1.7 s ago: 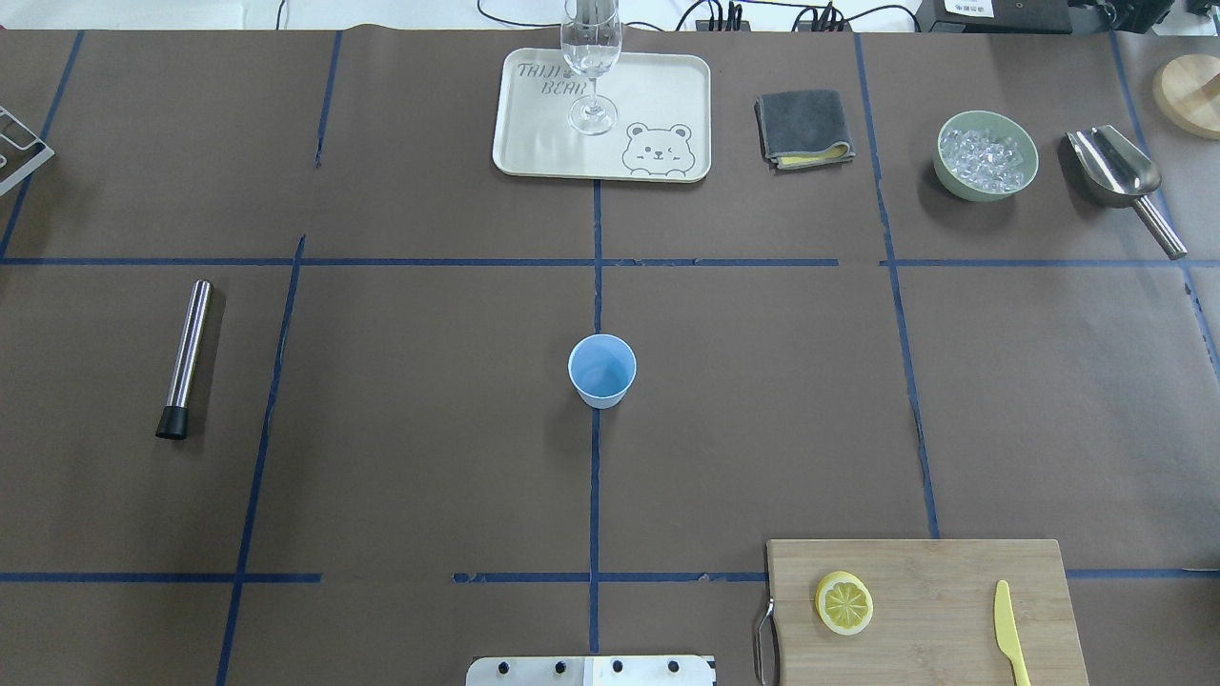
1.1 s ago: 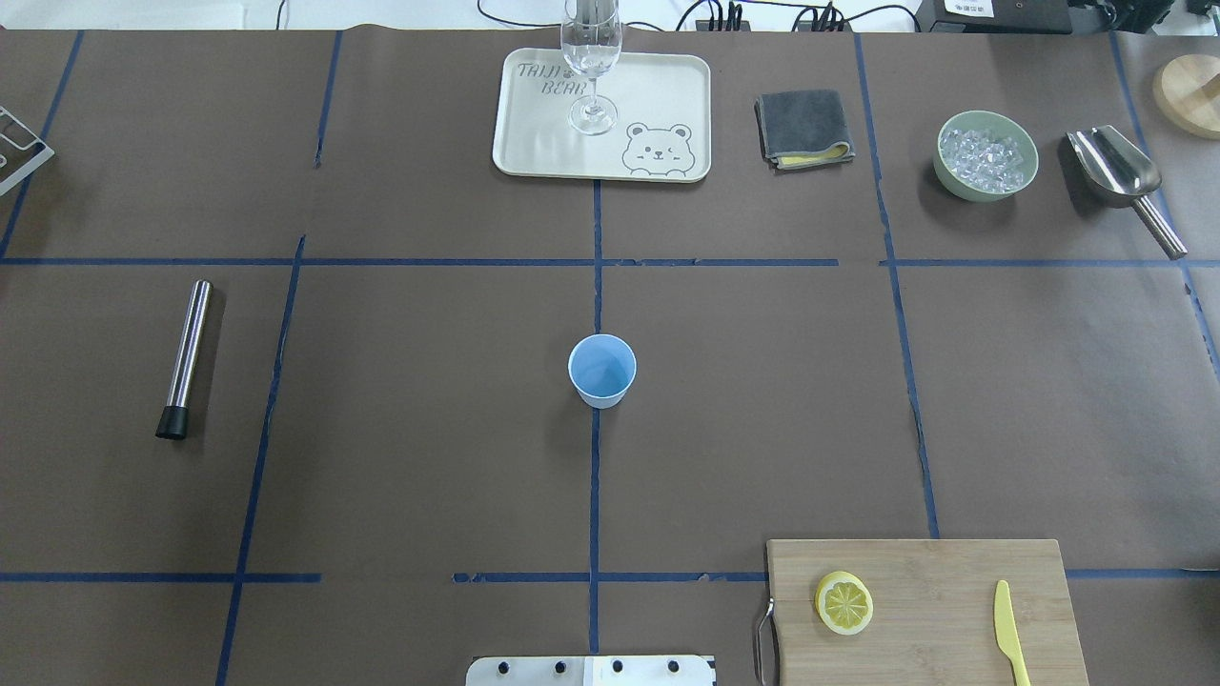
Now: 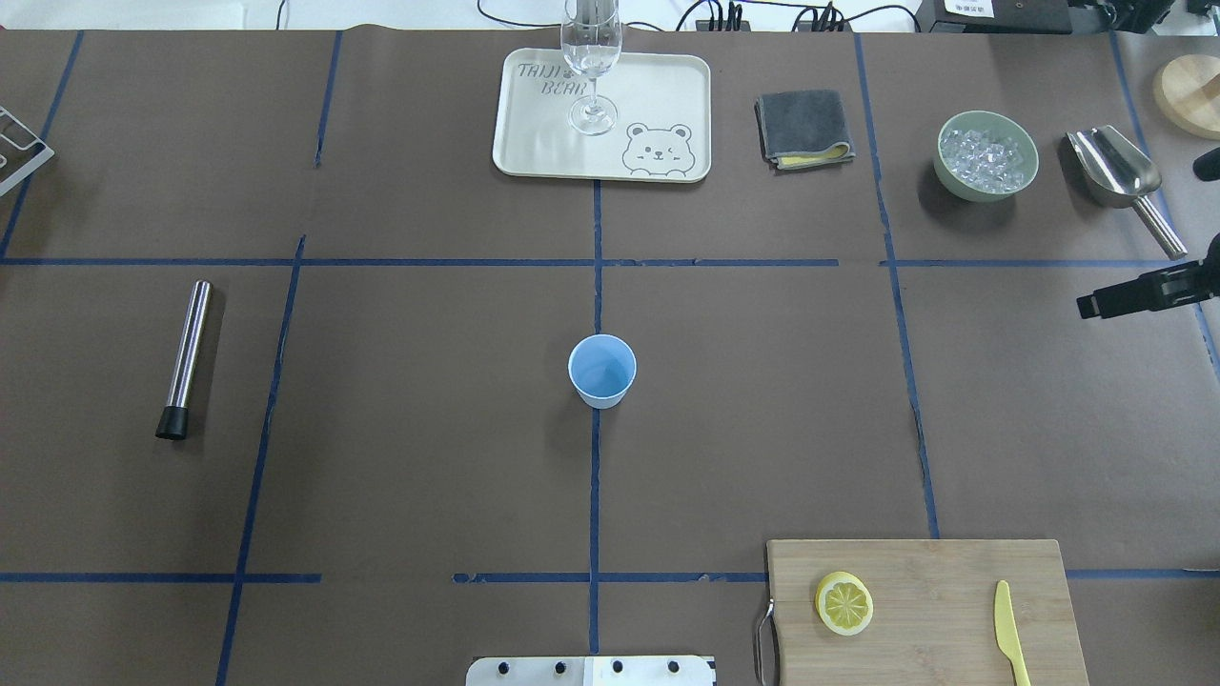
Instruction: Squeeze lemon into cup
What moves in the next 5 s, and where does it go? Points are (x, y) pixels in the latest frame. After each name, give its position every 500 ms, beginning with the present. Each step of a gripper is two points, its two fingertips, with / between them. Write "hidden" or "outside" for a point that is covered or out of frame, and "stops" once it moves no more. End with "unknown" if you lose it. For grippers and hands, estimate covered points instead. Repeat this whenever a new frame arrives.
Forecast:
robot's right gripper: (1081, 307)/(1150, 290) (964, 418)/(1042, 410) (878, 515)/(956, 509) (828, 565)/(907, 559) (817, 588)/(894, 580) (804, 595)/(881, 587) (808, 598)/(878, 590) (809, 600)/(873, 593) (813, 599)/(865, 593) (812, 597)/(864, 591) (811, 584)/(851, 580)

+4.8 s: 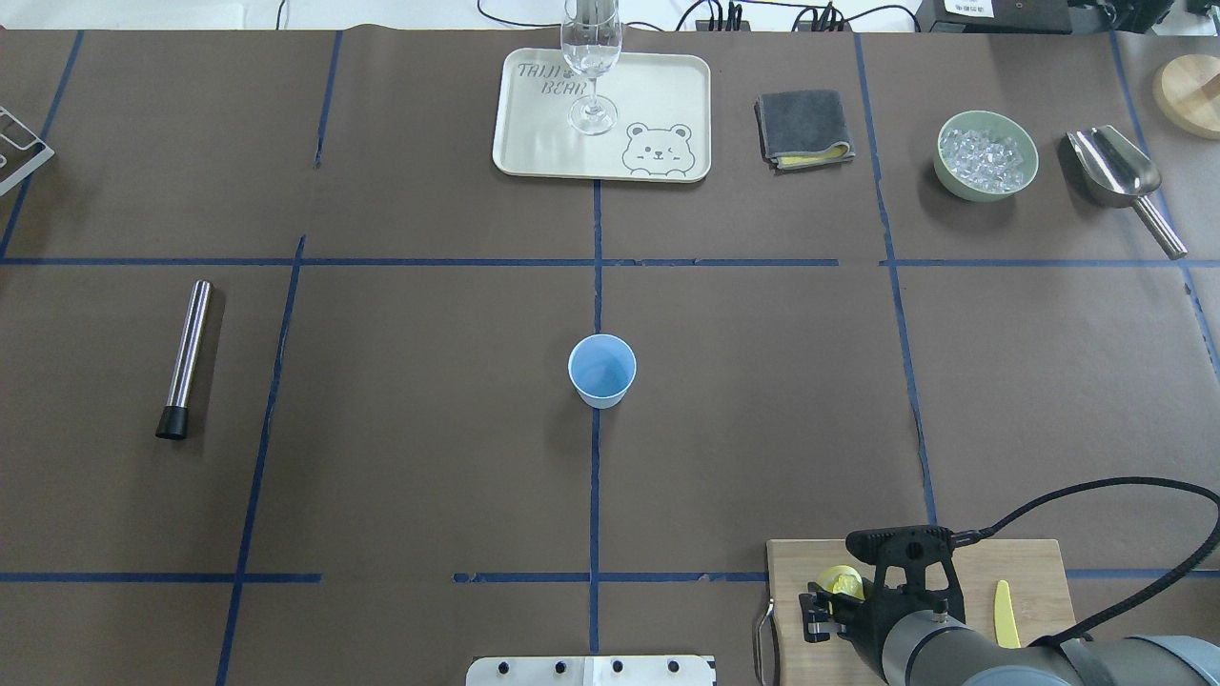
lemon slice: (844, 596) (841, 588) (803, 557) (770, 532) hidden hidden hidden hidden hidden hidden (602, 379)
robot's right gripper: (809, 591)/(858, 586) (807, 567)/(833, 565) (762, 538)/(789, 538) (696, 470)/(726, 471) (617, 377)/(646, 379) (572, 337)/(600, 338) (590, 354)/(622, 355) (594, 360)/(629, 360) (591, 360)/(628, 360) (584, 357)/(626, 357) (575, 355)/(632, 355)

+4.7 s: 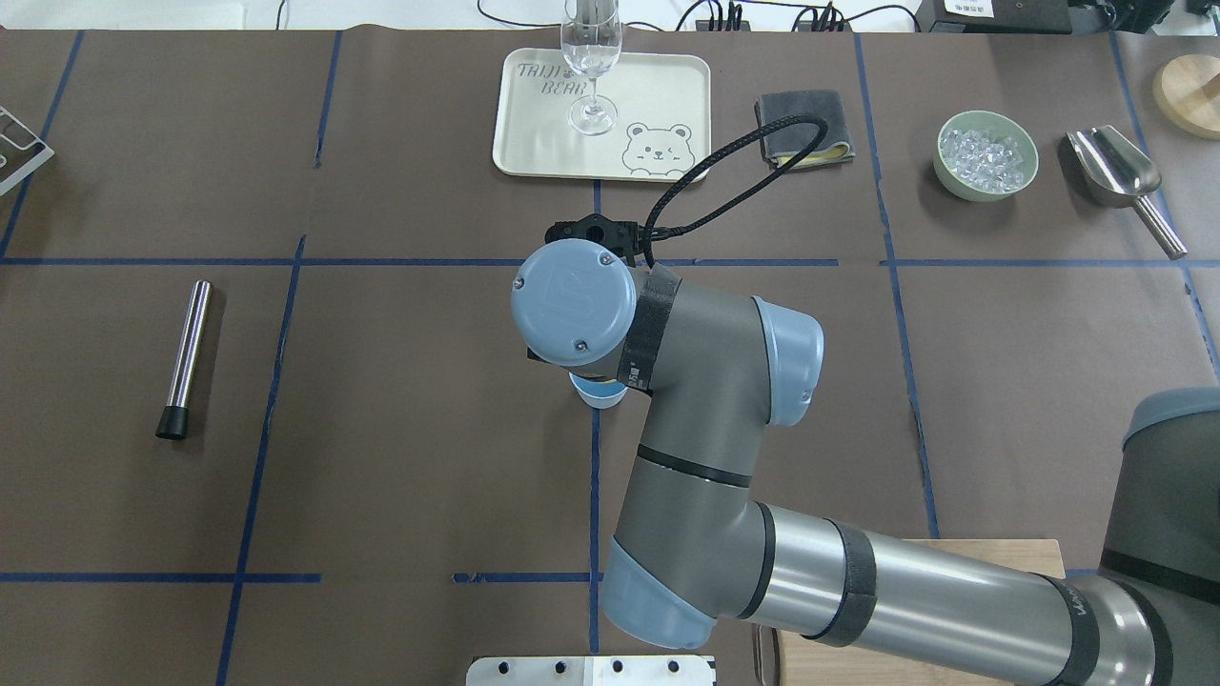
steel muddler with black tip: (185, 362) (185, 362) (185, 362) (185, 362) (185, 362) (185, 362) (185, 362) (185, 362) (186, 362) (186, 355) (212, 300)
robot's left gripper: outside outside outside outside (3, 181)/(60, 205) (99, 246)/(160, 252) (140, 283)/(183, 283) (169, 300)/(211, 302) (188, 312)/(225, 315) (200, 312)/(220, 315) (215, 268)/(234, 274)
robot's right gripper: (582, 357)/(627, 357) (568, 354)/(636, 354) (583, 306)/(664, 302) (752, 204)/(831, 186) (1065, 156)/(1128, 122) outside outside stops

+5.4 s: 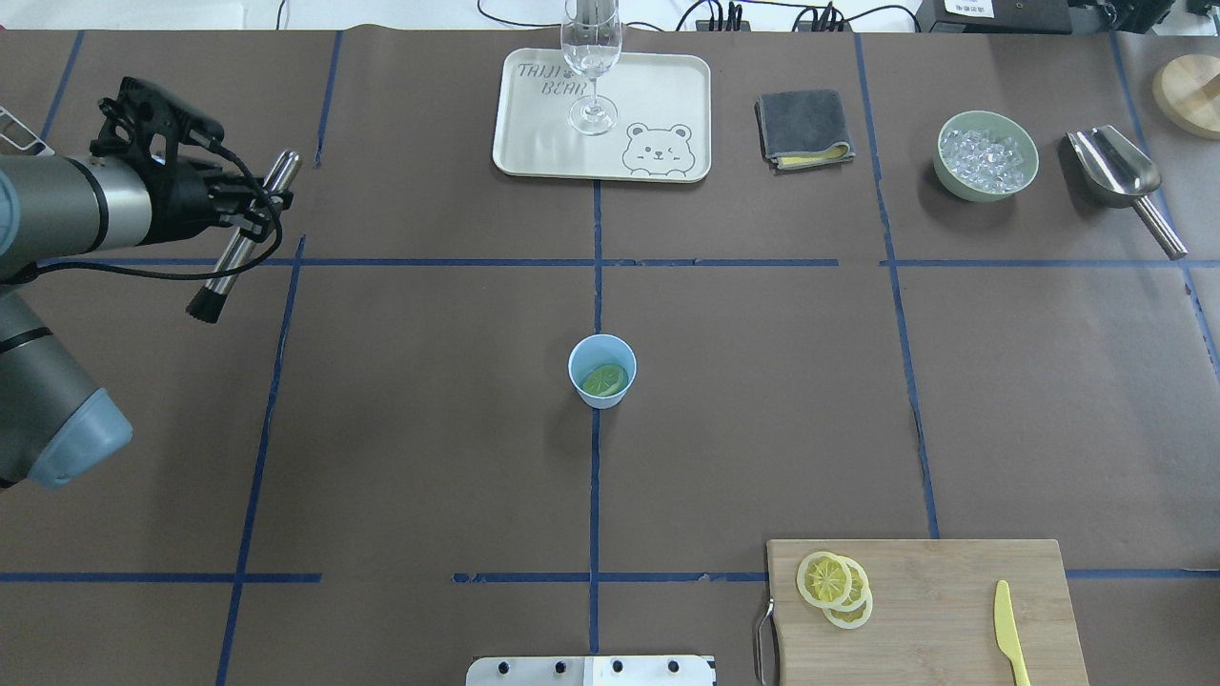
steel muddler with black tip: (246, 236) (353, 189) (489, 207) (578, 239) (603, 265) (609, 286) (616, 306) (618, 309) (615, 283) (592, 258) (471, 237)
robot's left gripper: (279, 174)/(298, 187) (362, 128)/(378, 144) (530, 158)/(547, 175) (594, 178)/(612, 194) (613, 217)/(631, 232) (628, 230)/(647, 245) (631, 257)/(650, 271) (627, 271)/(645, 285) (642, 253)/(661, 269) (611, 203)/(632, 219) (538, 166)/(558, 182)

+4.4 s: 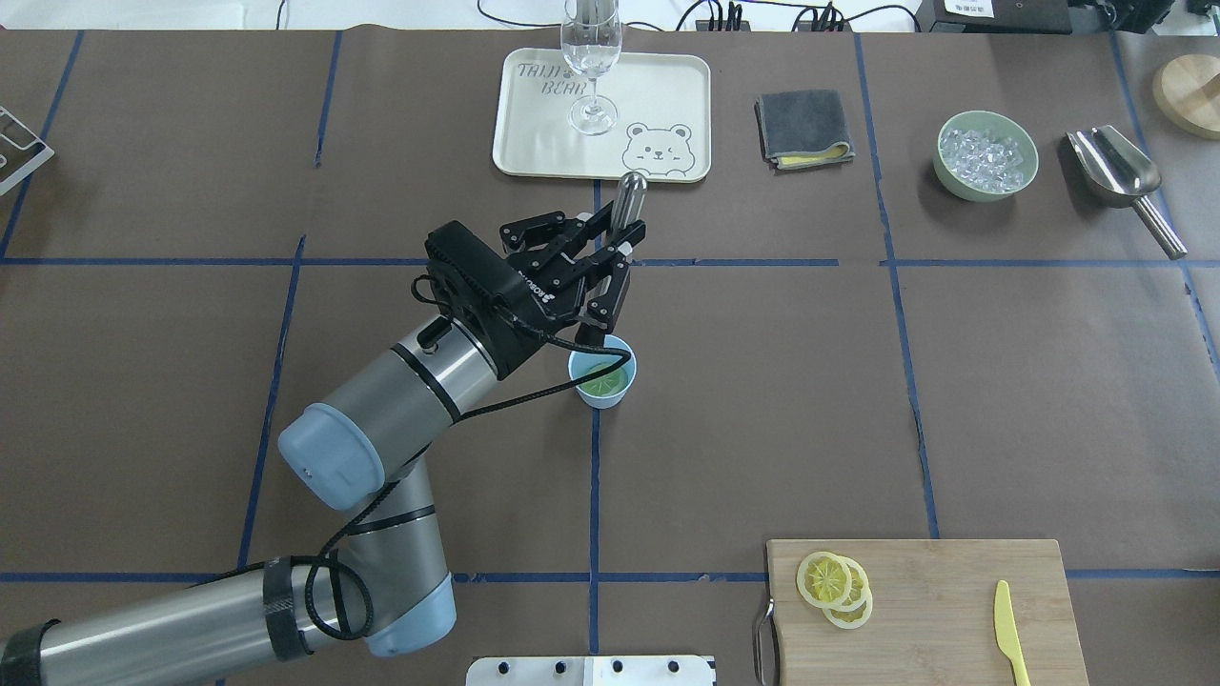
steel muddler with black tip: (612, 261) (490, 240) (369, 220) (258, 250) (190, 303) (189, 330) (203, 345) (213, 360) (192, 371) stops
robot's left gripper: (623, 209)/(644, 225) (555, 171)/(576, 187) (404, 160)/(423, 175) (264, 202)/(284, 215) (195, 253)/(217, 261) (203, 296)/(226, 301) (225, 308)/(248, 312) (219, 313)/(241, 314) (197, 327)/(218, 330) (200, 328)/(223, 332) (174, 321)/(239, 330)

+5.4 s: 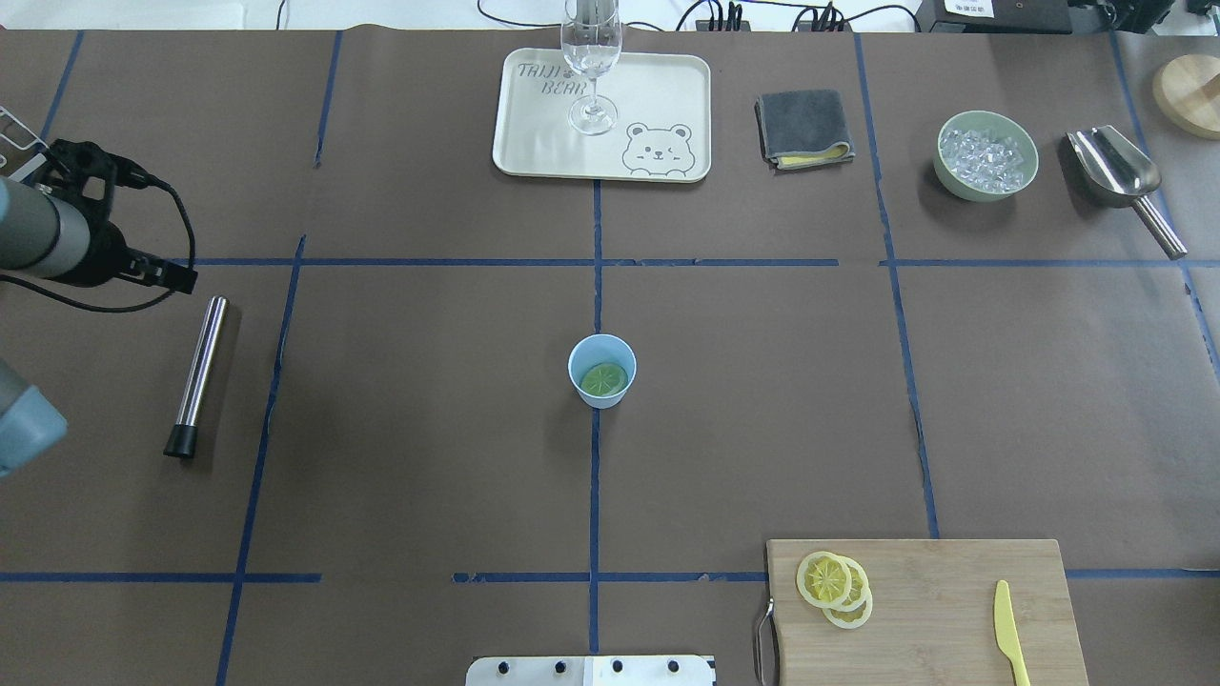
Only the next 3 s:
robot's left gripper: (112, 260)/(185, 281) outside outside outside outside stops

